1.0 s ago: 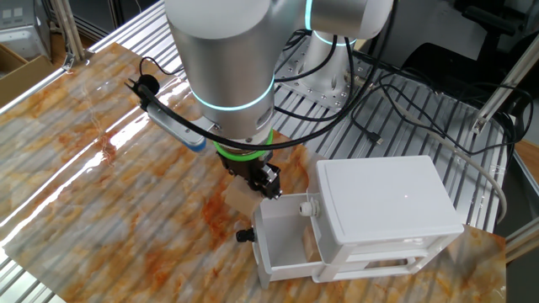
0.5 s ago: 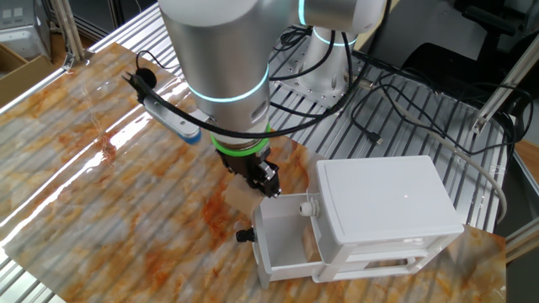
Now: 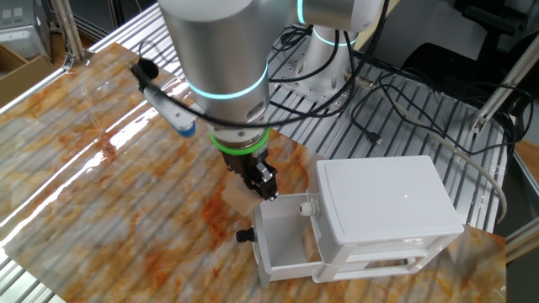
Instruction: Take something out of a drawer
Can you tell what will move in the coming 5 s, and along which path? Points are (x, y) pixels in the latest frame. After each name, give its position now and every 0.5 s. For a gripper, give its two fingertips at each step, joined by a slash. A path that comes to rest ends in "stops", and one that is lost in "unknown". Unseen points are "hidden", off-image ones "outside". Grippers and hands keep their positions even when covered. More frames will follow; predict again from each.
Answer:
wooden block: (242, 194) (242, 195) (238, 186) (233, 175) (229, 166) (229, 171) (228, 176) (229, 182) (234, 185) stops
gripper: (264, 194)/(244, 176) (263, 196)/(244, 177) (263, 192)/(241, 175) (253, 172)/(231, 158) (247, 164)/(224, 152) (248, 169)/(226, 157) (248, 176)/(226, 165) (247, 181)/(226, 169) (251, 183)/(224, 165) (253, 183)/(221, 163) (251, 169)/(223, 154)

